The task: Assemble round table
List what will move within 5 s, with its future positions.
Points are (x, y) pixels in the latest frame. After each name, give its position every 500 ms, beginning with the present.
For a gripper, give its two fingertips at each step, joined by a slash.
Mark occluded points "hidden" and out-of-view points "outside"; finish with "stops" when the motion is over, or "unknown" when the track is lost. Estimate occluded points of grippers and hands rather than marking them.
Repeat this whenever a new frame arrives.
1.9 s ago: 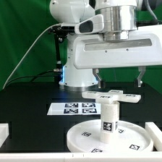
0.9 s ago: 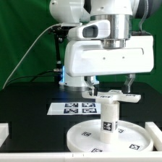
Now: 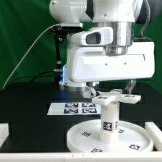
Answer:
gripper: (98, 100)/(124, 98) (101, 99)/(120, 99) (103, 98)/(119, 101) (105, 98)/(117, 102) (106, 98)/(116, 103) (104, 87)/(123, 91) (105, 90)/(133, 90) (101, 90)/(128, 87) (94, 95)/(122, 93) (99, 101)/(126, 98) (101, 100)/(121, 99)

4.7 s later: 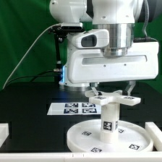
gripper: (99, 101)/(126, 99) (102, 99)/(121, 100) (105, 99)/(118, 102) (102, 98)/(121, 103) (99, 91)/(127, 91) (99, 94)/(128, 90) (101, 94)/(125, 89) (97, 102)/(121, 98) (100, 101)/(118, 99) (102, 99)/(120, 101) (103, 99)/(118, 101)

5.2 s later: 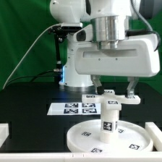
gripper: (102, 95)/(125, 97) (102, 93)/(131, 92) (105, 94)/(128, 89) (99, 93)/(119, 89) (104, 102)/(122, 97) (104, 102)/(118, 99) (101, 101)/(120, 100) (101, 100)/(118, 102) (104, 99)/(116, 102) (111, 99)/(110, 103) (111, 97)/(111, 103)

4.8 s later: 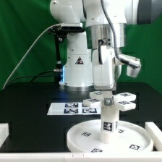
gripper: (112, 99)/(110, 104) (105, 90)/(116, 94) (100, 92)/(122, 93) (99, 91)/(129, 90) (99, 94)/(127, 91) (98, 100)/(126, 98) (100, 101)/(122, 100) (101, 100)/(120, 101) (105, 99)/(118, 103) (110, 99)/(113, 104) (111, 99)/(111, 104)

